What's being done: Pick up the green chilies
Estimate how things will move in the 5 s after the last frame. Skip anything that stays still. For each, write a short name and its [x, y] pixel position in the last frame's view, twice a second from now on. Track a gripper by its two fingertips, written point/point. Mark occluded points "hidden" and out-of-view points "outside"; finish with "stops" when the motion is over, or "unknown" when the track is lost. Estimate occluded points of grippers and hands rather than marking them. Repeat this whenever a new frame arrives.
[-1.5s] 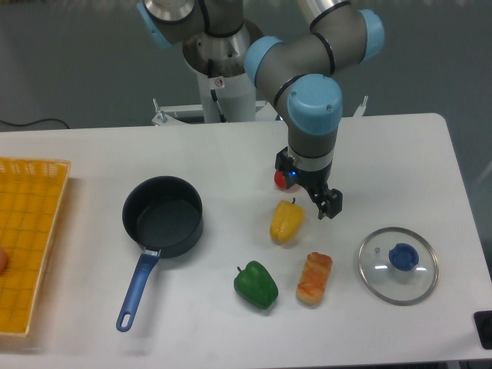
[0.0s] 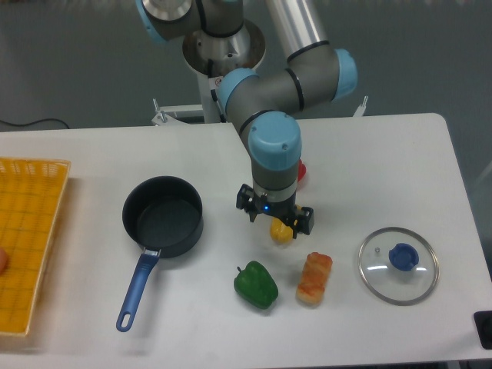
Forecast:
green bell pepper: [256, 285] [256, 285] [256, 285] [256, 285] [256, 285] [257, 285] [257, 286] [257, 285] [255, 283] [257, 280] [270, 268]
gripper: [293, 231]/[254, 216] [293, 259]/[250, 250] [283, 262]/[239, 263] [278, 267]/[235, 270] [276, 273]/[235, 278] [276, 275]/[235, 281] [276, 278]/[235, 283] [270, 280]/[242, 284] [266, 280]/[240, 283] [269, 274]/[242, 271] [281, 268]/[255, 261]

